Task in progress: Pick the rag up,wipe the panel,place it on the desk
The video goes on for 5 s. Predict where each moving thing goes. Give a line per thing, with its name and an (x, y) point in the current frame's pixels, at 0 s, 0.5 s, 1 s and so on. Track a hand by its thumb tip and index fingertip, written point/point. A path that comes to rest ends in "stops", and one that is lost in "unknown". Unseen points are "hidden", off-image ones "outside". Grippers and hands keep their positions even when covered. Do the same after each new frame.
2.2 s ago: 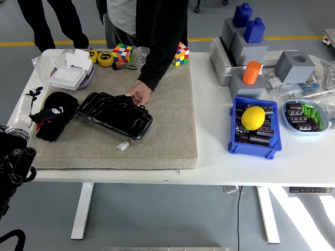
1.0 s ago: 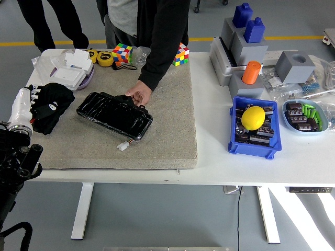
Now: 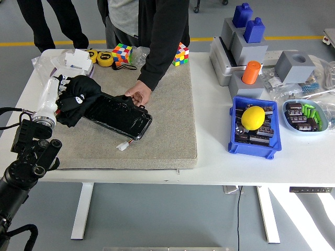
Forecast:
black rag with red tag: (77, 100) (91, 100) (102, 105) (85, 96) (82, 103) (103, 112) (125, 124) (128, 125) (103, 111) (81, 103) (75, 102)
left five-fingered robot hand: (84, 97)/(72, 79) (97, 98)/(88, 78) (109, 103)/(101, 83) (91, 94)/(81, 75) (88, 100)/(78, 81) (110, 111)/(103, 90) (133, 125)/(130, 102) (137, 126)/(134, 103) (110, 109)/(102, 89) (87, 101)/(76, 82) (81, 100)/(69, 82)

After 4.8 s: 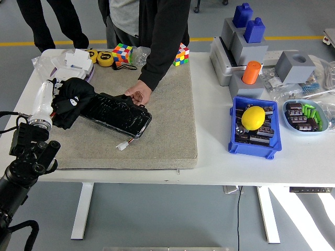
black rag with red tag: (72, 102) (87, 106) (114, 115) (133, 125) (120, 116) (91, 106) (75, 104) (83, 106) (107, 112) (131, 122) (122, 116)
left five-fingered robot hand: (78, 99)/(66, 82) (94, 104)/(84, 85) (122, 113)/(115, 92) (143, 127)/(140, 103) (127, 115)/(122, 93) (97, 104)/(87, 85) (81, 102)/(69, 84) (89, 104)/(79, 85) (114, 111)/(107, 90) (140, 123)/(137, 99) (130, 116)/(125, 94)

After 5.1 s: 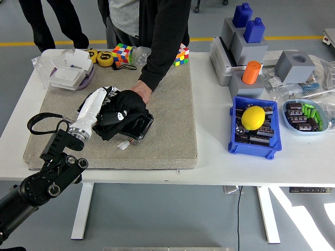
black rag with red tag: (118, 114) (96, 106) (79, 105) (58, 107) (59, 112) stops
left five-fingered robot hand: (126, 113)/(120, 92) (102, 105)/(92, 85) (83, 103)/(70, 85) (65, 104)/(50, 86) (68, 106)/(51, 85) (63, 83)/(35, 63) (37, 70)/(19, 61) (29, 68)/(11, 62) (28, 67)/(10, 61) (28, 67)/(11, 60) (30, 67)/(13, 60)

